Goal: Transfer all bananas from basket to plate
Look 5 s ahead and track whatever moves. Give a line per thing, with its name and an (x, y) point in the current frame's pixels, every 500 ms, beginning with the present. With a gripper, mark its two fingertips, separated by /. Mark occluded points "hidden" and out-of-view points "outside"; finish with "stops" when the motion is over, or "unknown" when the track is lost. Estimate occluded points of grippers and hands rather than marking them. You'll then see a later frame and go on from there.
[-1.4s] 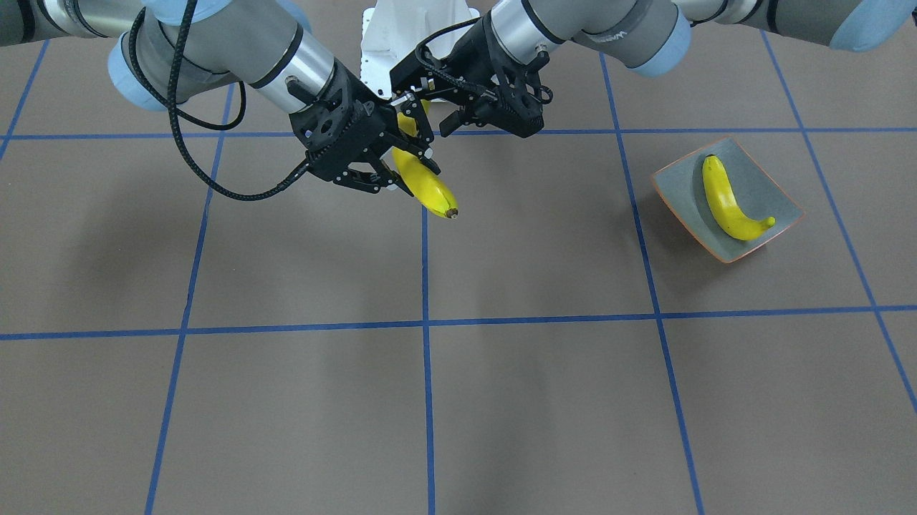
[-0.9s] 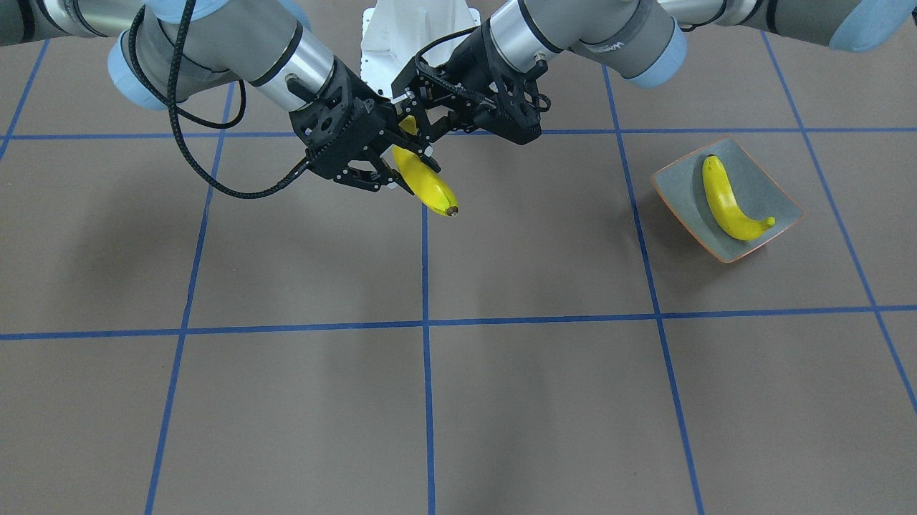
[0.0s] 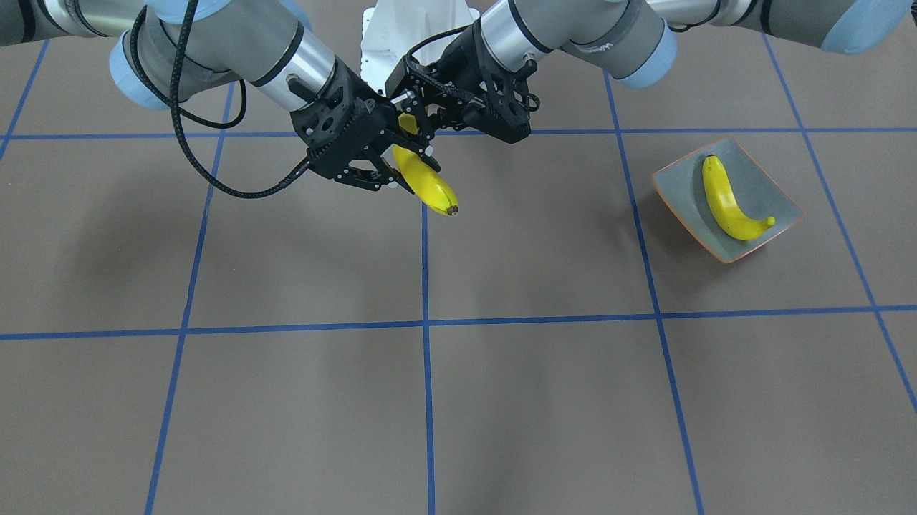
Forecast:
yellow banana: (421, 172) (423, 172) (426, 172) (428, 172) (430, 174) (432, 176) (440, 179) (494, 179) (563, 178) (616, 182) (654, 191)
robot's left gripper: (417, 134)/(384, 121) (411, 134)/(387, 125) (410, 133)/(388, 125) (410, 132)/(388, 126) (410, 132)/(389, 126) (412, 134)/(392, 128) (421, 140)/(400, 135) (468, 151)/(449, 149) (542, 151)/(523, 153) (608, 149)/(587, 154) (660, 152)/(639, 157)
robot's right gripper: (437, 170)/(416, 190) (436, 170)/(415, 190) (437, 169)/(416, 188) (449, 149)/(402, 191) (447, 150)/(399, 193) (433, 168)/(383, 210) (412, 191)/(358, 231) (351, 231)/(294, 262) (279, 272)/(218, 294) (224, 287)/(159, 304) (205, 289)/(139, 304)

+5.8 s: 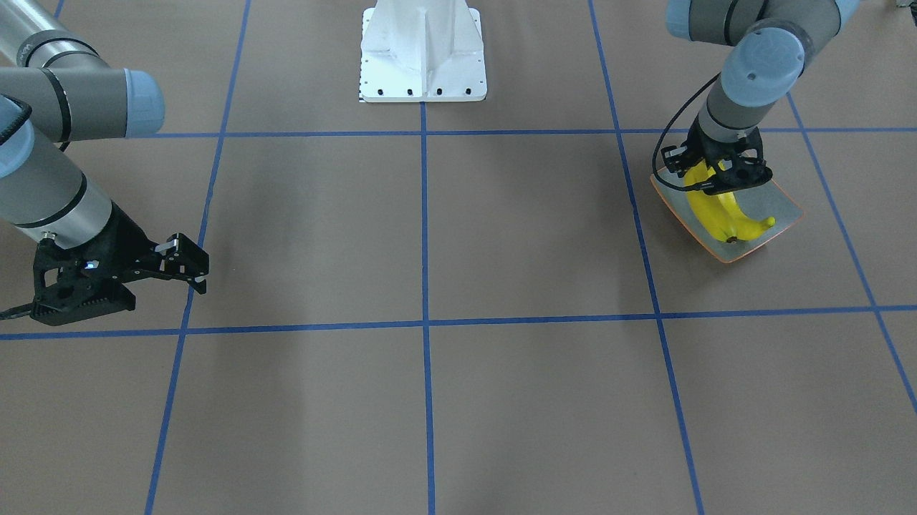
robot's left gripper: (701, 169)/(680, 173) (711, 173)/(689, 178) (729, 170)/(689, 180) (738, 176)/(685, 187) (731, 180)/(674, 193) (715, 181)/(657, 191) (698, 180)/(640, 189) (688, 179)/(629, 187) (684, 180)/(625, 187) stops
robot's right gripper: (203, 290)/(138, 305) (204, 291)/(139, 306) (204, 292)/(140, 307) (157, 309)/(88, 327) (20, 325)/outside outside outside outside outside outside outside

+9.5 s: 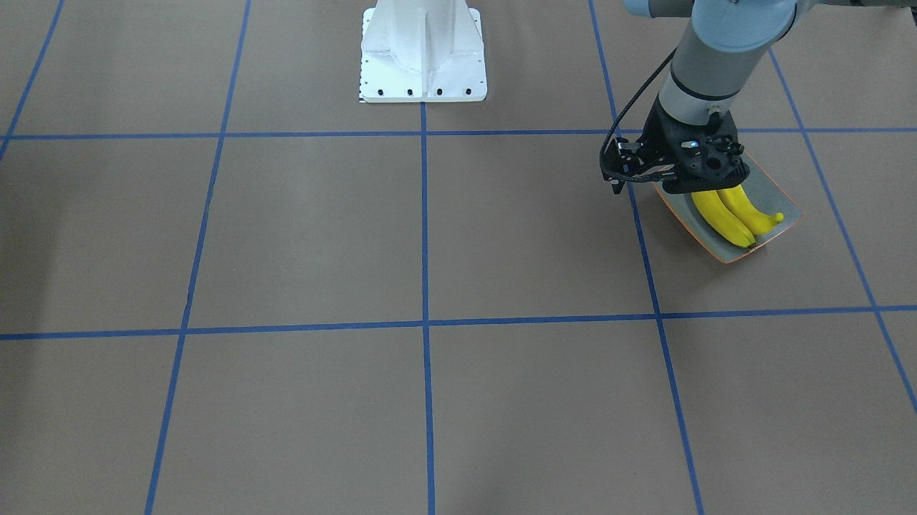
thick yellow banana: hidden hidden hidden (278, 253) (303, 247) (344, 236) (386, 226) (404, 217) (395, 211) (399, 198) (403, 192)
robot's left gripper: (676, 183)/(617, 189) (676, 183)/(618, 189) (654, 189)/(596, 192) (605, 182)/(549, 167) (539, 175)/(493, 139) (508, 167)/(466, 128) (493, 170)/(450, 132) (484, 187)/(439, 152) (486, 209)/(439, 177) (471, 215)/(425, 185) (461, 208)/(415, 178)
robot's right gripper: outside outside (80, 369)/(51, 361) (232, 312)/(207, 310) (338, 246)/(313, 247) (385, 241)/(361, 232) (397, 257)/(378, 240) (382, 254)/(367, 232) (371, 246)/(357, 224) (391, 221)/(377, 199) (385, 220)/(371, 197)

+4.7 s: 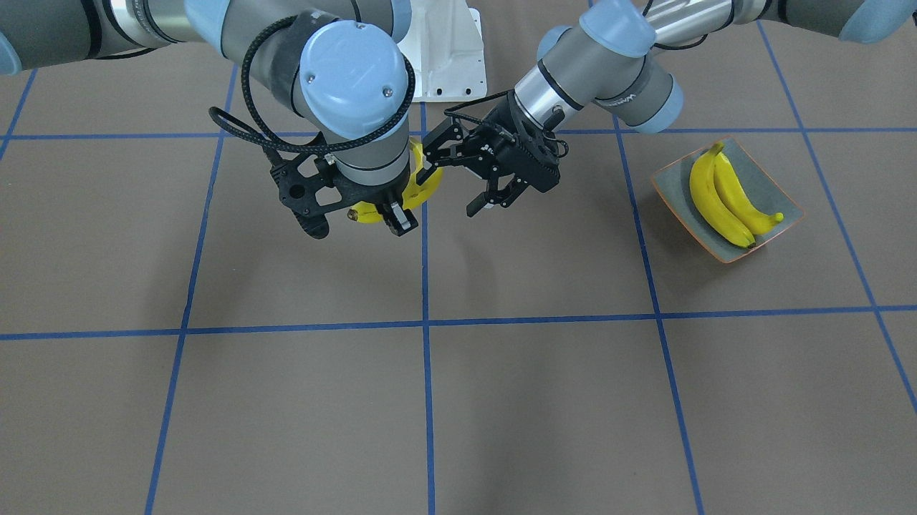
thick yellow banana: (403, 193) (403, 192) (404, 190) (404, 189) (403, 188) (401, 186) (400, 185) (402, 188) (404, 190) (422, 202) (488, 213)
robot's left gripper: (466, 212)/(419, 182) (455, 204)/(410, 173) (443, 196)/(398, 165) (432, 190)/(388, 160) (425, 191)/(391, 168) (417, 189)/(395, 175) (417, 189)/(395, 175) (419, 190)/(397, 176) (420, 191)/(399, 178) (429, 199)/(408, 188) (496, 208)/(475, 203)
robot's right gripper: (391, 219)/(376, 196) (384, 220)/(371, 197) (387, 218)/(373, 195) (389, 215)/(375, 192) (390, 213)/(376, 191) (389, 212)/(375, 189) (387, 207)/(355, 164) (389, 192)/(350, 146) (396, 187)/(355, 144) (356, 214)/(316, 171) (268, 253)/(228, 218)

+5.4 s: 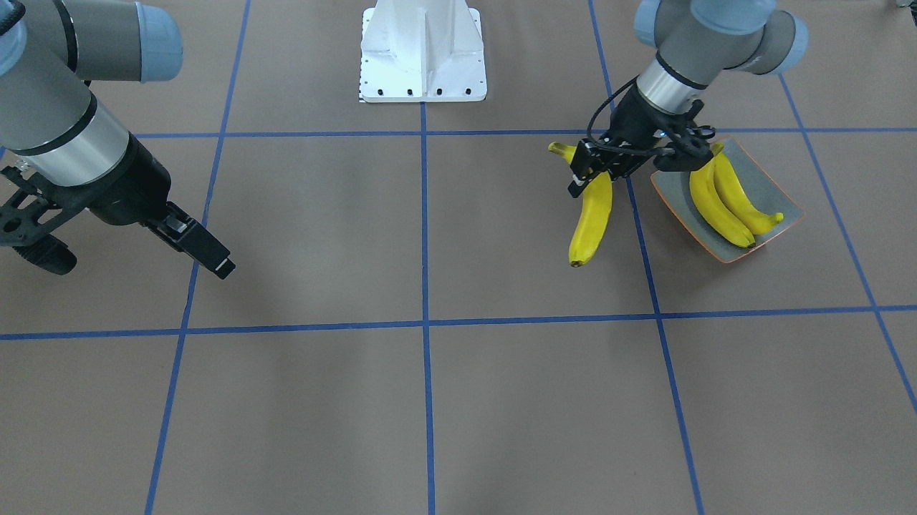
thick yellow banana: (590, 207) (652, 207) (712, 207) (722, 211) (726, 212) (716, 209) stops
robot's left gripper: (589, 194)/(570, 195) (664, 181)/(652, 189) (692, 189)/(684, 201) (710, 195)/(704, 209) (706, 193)/(700, 208) (696, 190)/(689, 204) (701, 185)/(691, 205) (707, 175)/(693, 204) (714, 174)/(696, 199) (743, 195)/(706, 215) (756, 202)/(711, 220)
robot's right gripper: (229, 272)/(185, 241) (218, 284)/(170, 255) (220, 288)/(172, 259) (220, 290)/(173, 261) (220, 291)/(172, 262) (218, 291)/(170, 263) (218, 292)/(170, 264) (217, 300)/(169, 272) (179, 306)/(124, 285) (67, 311)/outside outside

